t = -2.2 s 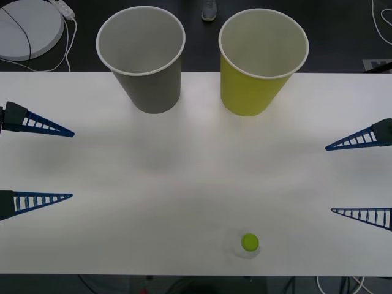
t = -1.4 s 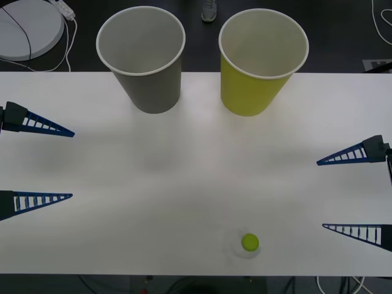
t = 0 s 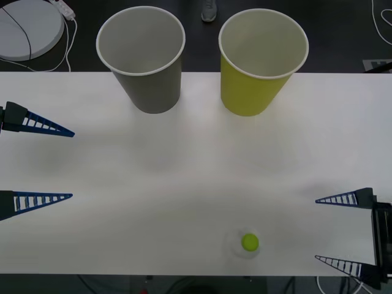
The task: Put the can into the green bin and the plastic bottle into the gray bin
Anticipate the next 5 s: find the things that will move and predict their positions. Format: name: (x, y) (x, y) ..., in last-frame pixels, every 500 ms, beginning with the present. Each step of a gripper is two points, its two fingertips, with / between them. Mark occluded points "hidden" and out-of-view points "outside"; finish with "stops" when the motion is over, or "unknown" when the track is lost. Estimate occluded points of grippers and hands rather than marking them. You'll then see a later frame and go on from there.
clear plastic bottle with green cap: (245, 243) (245, 243) (245, 243) (245, 243) (245, 243) (245, 243) (245, 242) (246, 239) (260, 227) (275, 215) (291, 198)
robot's right gripper: (318, 256)/(317, 205) (303, 263)/(303, 212) (284, 261)/(286, 211) (265, 265)/(266, 215) (252, 265)/(253, 214) (235, 266)/(235, 214) (231, 266)/(230, 217) (230, 247)/(230, 235) (237, 239)/(237, 232) (255, 223)/(255, 216) (278, 198)/(279, 192)

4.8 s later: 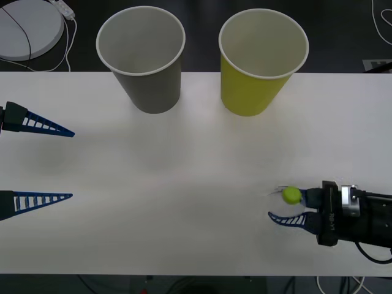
clear plastic bottle with green cap: (284, 208) (302, 185) (313, 165) (323, 146) (321, 135) (312, 120) (299, 100) (286, 80) (263, 62) (243, 41) (222, 28)
robot's right gripper: (268, 207)/(269, 201) (287, 181)/(288, 175) (298, 156)/(300, 150) (305, 137)/(307, 132) (304, 127)/(306, 122) (289, 113)/(291, 108) (283, 95)/(286, 90) (261, 73)/(263, 69) (238, 55)/(241, 52) (218, 34)/(221, 31) (200, 16)/(203, 14)

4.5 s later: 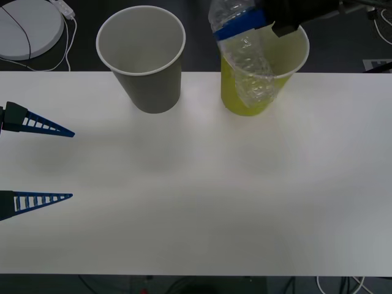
clear plastic bottle with green cap: (241, 40) (221, 27) (200, 15) (180, 5) (163, 2) (151, 1) (142, 1) (137, 2) (153, 68) (158, 77) (159, 76)
robot's right gripper: (216, 33)/(219, 30) (199, 15)/(202, 12) outside outside outside outside outside outside outside outside outside

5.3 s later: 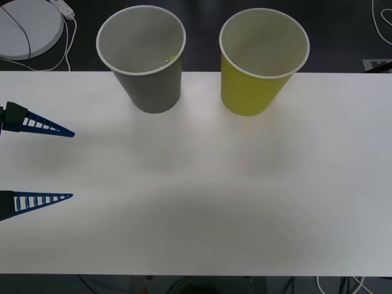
robot's right gripper: outside outside (182, 7)/outside (223, 34)/(235, 4) (264, 64)/(266, 26) (296, 99)/(293, 55) (314, 135)/(314, 86) (329, 168)/(329, 116) (341, 196)/(336, 141) (354, 215)/(344, 159) (355, 214)/(346, 157)

